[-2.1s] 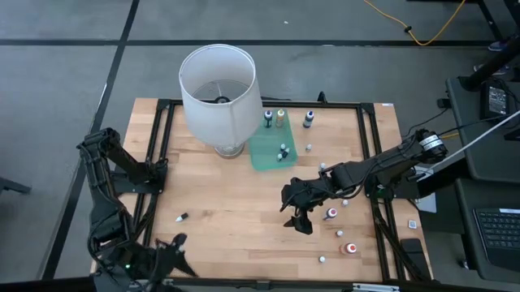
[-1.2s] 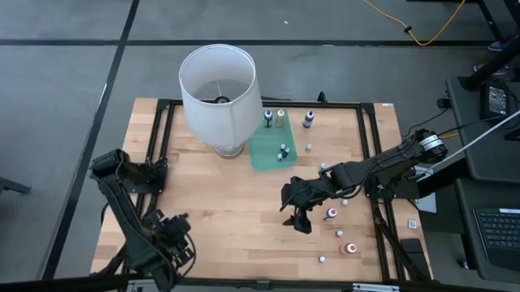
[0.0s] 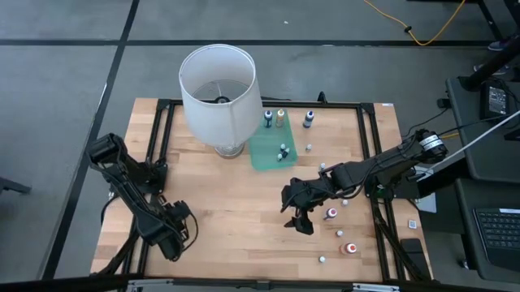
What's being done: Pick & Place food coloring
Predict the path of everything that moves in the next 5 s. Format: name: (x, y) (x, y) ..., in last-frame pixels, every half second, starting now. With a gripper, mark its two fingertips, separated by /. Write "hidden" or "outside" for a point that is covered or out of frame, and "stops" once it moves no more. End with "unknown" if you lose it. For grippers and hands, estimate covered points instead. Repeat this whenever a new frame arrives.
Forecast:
robot's left gripper: (174, 213)/(179, 221) (176, 214)/(181, 222) (180, 215)/(184, 223) (185, 211)/(190, 219) (186, 213)/(190, 220) (189, 213)/(193, 220) (187, 215)/(190, 222) (188, 217)/(189, 223) (189, 222)/(189, 222) (188, 221)/(188, 222) (180, 215)/(179, 223)

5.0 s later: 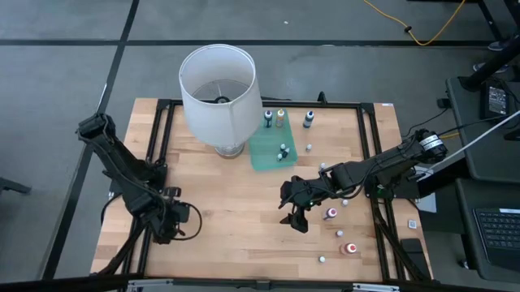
small dark dropper bottle: hidden hidden hidden hidden hidden (223, 218) (249, 211) (265, 211) (267, 210) (267, 210) (271, 210)
robot's left gripper: (180, 215)/(179, 223) (180, 211)/(177, 220) (182, 211)/(180, 220) (182, 212)/(181, 220) (191, 221)/(191, 223) (224, 218)/(224, 221) (251, 208)/(251, 212) (268, 210)/(268, 214) stops
robot's right gripper: (280, 223)/(282, 204) (280, 222)/(282, 203) (279, 220)/(281, 202) (279, 220)/(281, 201) (277, 218)/(279, 200) (273, 218)/(270, 196) (278, 216)/(275, 194) (269, 223)/(267, 202) (268, 219)/(268, 198) (267, 216)/(267, 203) (267, 213)/(267, 207)

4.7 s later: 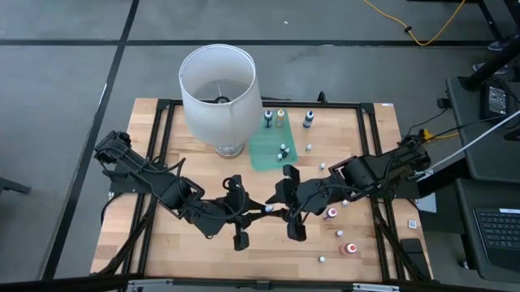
small dark dropper bottle: (267, 210) (274, 211) (278, 211) hidden hidden hidden hidden hidden hidden hidden (286, 141)
robot's left gripper: (268, 208)/(269, 212) (268, 208)/(269, 212) (245, 196)/(250, 211) (233, 201)/(238, 219) (230, 203)/(236, 221) (230, 203)/(236, 221) (231, 199)/(237, 216) (230, 198)/(236, 216) (229, 198)/(236, 215) (211, 186)/(219, 203) (194, 168)/(199, 187)
robot's right gripper: (267, 214)/(267, 204) (268, 213)/(268, 209) (280, 203)/(280, 198) (292, 144)/(293, 140) (288, 105)/(288, 102) (287, 127)/(288, 124) (284, 139)/(284, 136) (284, 143)/(284, 140) (285, 140)/(285, 134) (285, 137)/(286, 129) (289, 128)/(293, 121)

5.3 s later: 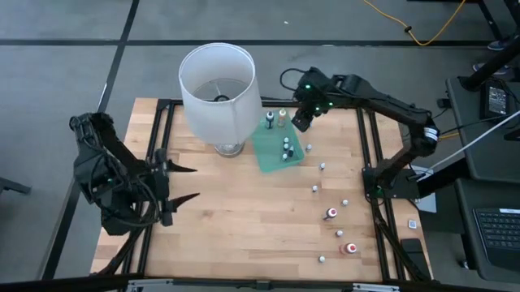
robot's left gripper: (198, 171)/(201, 192) (212, 194)/(208, 216) (215, 196)/(209, 215) (199, 168)/(194, 184) (196, 155)/(194, 170) (202, 155)/(202, 168) (203, 154)/(204, 167) (201, 149)/(204, 161) stops
robot's right gripper: (295, 118)/(301, 111) (299, 121)/(305, 114) (295, 132)/(302, 125) (297, 140)/(304, 133) (300, 142)/(308, 135) (300, 141)/(308, 134) (300, 141)/(308, 134) (300, 141)/(308, 135) (300, 137)/(308, 131) (301, 138)/(308, 130) (300, 134)/(306, 125)

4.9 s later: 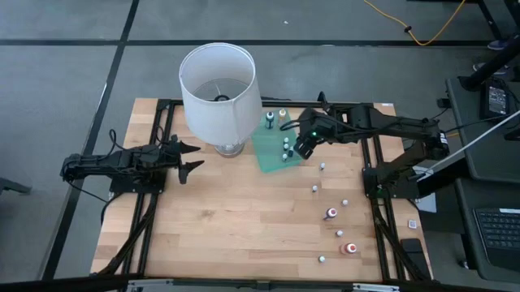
robot's right gripper: (299, 134)/(306, 126) (319, 120)/(329, 107) (319, 100)/(328, 88) (315, 116)/(321, 104) (308, 118)/(314, 107) (306, 117)/(311, 107) (306, 118)/(312, 108) (307, 118)/(312, 110) (311, 119)/(313, 115) (314, 121)/(317, 117) (316, 120)/(319, 115)

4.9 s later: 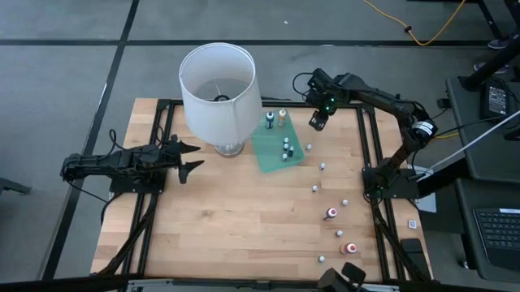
robot's right gripper: (317, 120)/(320, 116) (303, 118)/(306, 112) (286, 121)/(288, 115) (282, 122)/(284, 117) (283, 127)/(285, 122) (283, 125)/(287, 116) (295, 129)/(302, 119) (305, 147)/(313, 138) (309, 147)/(315, 137) (307, 151)/(313, 141) (308, 150)/(312, 143)

